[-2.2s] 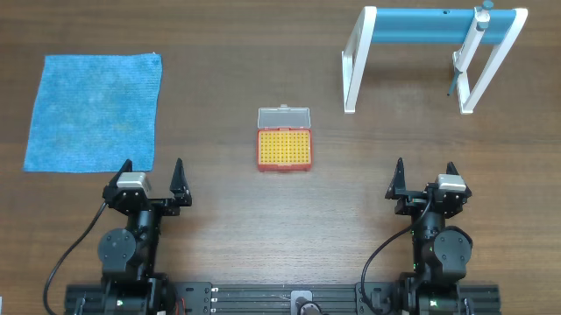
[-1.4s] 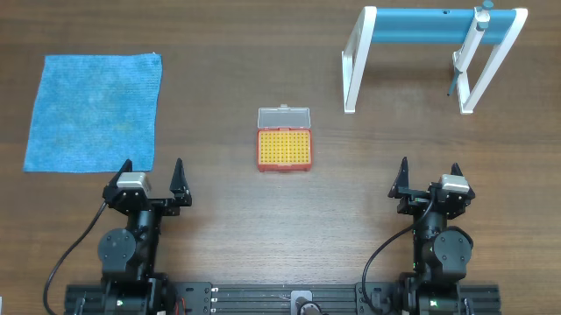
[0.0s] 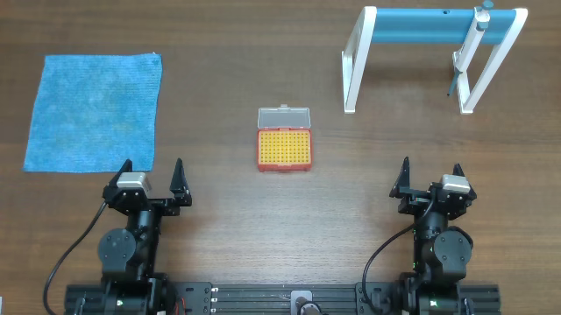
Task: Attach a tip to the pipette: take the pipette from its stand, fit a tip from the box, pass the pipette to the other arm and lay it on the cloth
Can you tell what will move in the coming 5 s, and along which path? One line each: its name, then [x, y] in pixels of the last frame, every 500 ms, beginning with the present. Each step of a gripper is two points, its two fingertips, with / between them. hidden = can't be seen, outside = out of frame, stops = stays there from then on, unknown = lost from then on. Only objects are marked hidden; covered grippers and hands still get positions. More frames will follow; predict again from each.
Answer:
white and blue pipette: [471, 45] [471, 45] [471, 45] [471, 45] [471, 45] [471, 45] [471, 45] [471, 45] [472, 45] [474, 46] [479, 36]
robot's right gripper: [408, 159]/[454, 165] [452, 132]/[514, 141] [435, 109]/[493, 107] [494, 81]/[550, 89] [465, 71]/[511, 71] [451, 54]/[490, 52] [451, 46]/[477, 45] [456, 46]/[472, 45] [461, 45]/[467, 45] [460, 49]/[466, 49] [471, 33]/[478, 32]

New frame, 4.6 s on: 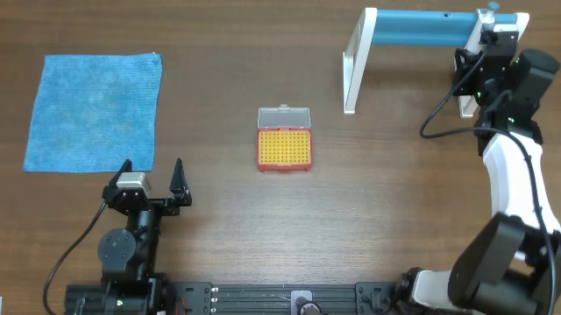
white and blue pipette: [474, 46] [480, 33] [340, 52] [272, 89] [265, 113] [269, 116] [273, 118] [275, 117] stops
robot's right gripper: [462, 49]/[468, 49] [457, 28]/[463, 26] [301, 59]/[305, 53] [247, 107]/[250, 101] [257, 122]/[260, 116] [261, 117]/[264, 112] [265, 122]/[268, 116] [268, 123]/[270, 118] stops

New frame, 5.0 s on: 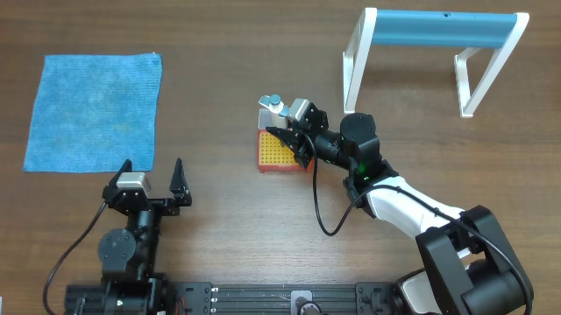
white and blue pipette: [278, 116] [280, 122] [282, 123] [290, 119] [288, 85] [268, 64] [248, 55] [244, 79] [251, 127] [250, 152] [244, 151]
yellow pipette tip: [283, 146] [284, 147] [285, 148] [290, 147] [288, 120] [271, 112] [254, 116] [252, 149] [270, 202] [278, 225] [272, 219]
robot's left gripper: [133, 157]/[180, 156] [133, 157]/[179, 156] [133, 157]/[180, 156] [133, 157]/[180, 156] [133, 157]/[180, 156] [133, 157]/[180, 156] [139, 156]/[184, 157] [182, 153]/[197, 168] [212, 182]/[207, 219] [222, 163]/[215, 186] [236, 99]/[232, 115]
robot's right gripper: [270, 124]/[273, 120] [272, 128]/[275, 123] [273, 128]/[276, 123] [279, 123]/[282, 118] [276, 91]/[280, 86] [252, 63]/[257, 56] [234, 70]/[238, 64] [235, 95]/[238, 89] [246, 149]/[248, 145] [242, 170]/[243, 165] [236, 169]/[237, 164]

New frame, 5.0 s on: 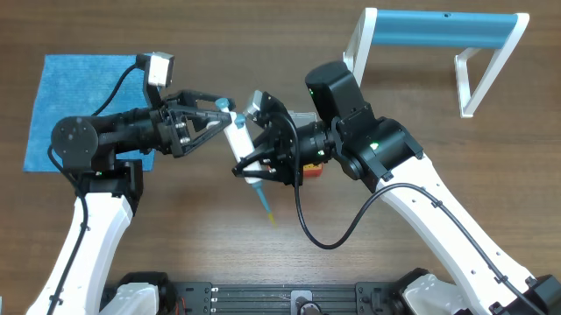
white and blue pipette: [244, 151] [237, 141] [233, 136] [233, 135] [233, 133] [233, 133] [233, 133] [203, 114] [144, 90] [79, 73] [28, 60]
yellow pipette tip: [272, 219] [261, 218] [254, 218] [253, 217] [253, 215] [254, 215] [254, 215] [237, 195] [199, 164] [154, 134] [117, 112]
robot's left gripper: [236, 99]/[232, 115] [244, 113]/[239, 137] [246, 119]/[243, 135] [236, 108]/[234, 120] [235, 113]/[235, 115] [235, 112]/[235, 116] [235, 110]/[234, 115] [214, 96]/[213, 100] [90, 59]/[92, 62] [4, 68]/[7, 69] outside
robot's right gripper: [236, 169]/[237, 164] [233, 151]/[234, 147] [223, 156]/[224, 152] [223, 156]/[224, 151] [223, 154]/[224, 149] [222, 157]/[225, 147] [219, 162]/[224, 137] [255, 119]/[264, 97] [271, 106]/[280, 85] [271, 99]/[284, 80] [272, 93]/[288, 77]

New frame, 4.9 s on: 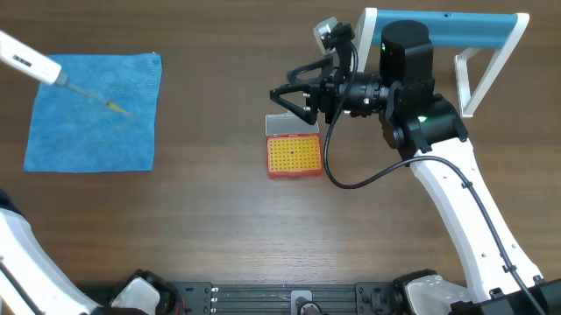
white and blue pipette: [26, 60] [36, 61] [51, 69] [77, 85] [103, 101] [102, 104] [106, 107] stops
yellow pipette tip: [118, 109] [111, 125] [109, 140] [115, 156] [120, 171] [120, 173] [127, 173] [135, 170] [138, 165] stops
robot's left gripper: outside outside/[1, 0] [37, 63]/[43, 59] [67, 62]/[73, 60] [102, 85]/[107, 83] [102, 90]/[108, 88] [108, 96]/[113, 94] [107, 93]/[112, 90] [106, 89]/[111, 86] stops
robot's right gripper: [272, 93]/[287, 77] [272, 92]/[288, 77] [273, 90]/[289, 76] [265, 89]/[285, 75] [261, 96]/[282, 83] [257, 99]/[278, 85] [257, 99]/[277, 86] [257, 99]/[277, 86] [258, 103]/[278, 90] stops

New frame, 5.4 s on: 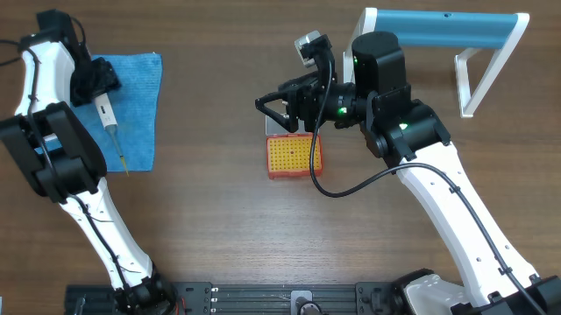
robot's left gripper: [94, 92]/[119, 79] [80, 91]/[116, 73] [58, 31]/[126, 23] outside/[70, 143] outside/[32, 204] [4, 184]/[90, 185] [94, 142]/[158, 152] [129, 143]/[182, 153] [155, 153]/[200, 163] stops
robot's right gripper: [258, 103]/[278, 90] [258, 103]/[279, 89] [266, 91]/[291, 79] [267, 91]/[292, 79] [267, 91]/[292, 79] [267, 90]/[292, 79] [267, 90]/[292, 79] [267, 90]/[292, 79] [267, 90]/[292, 79] [275, 85]/[302, 72] [418, 74]/[470, 65]

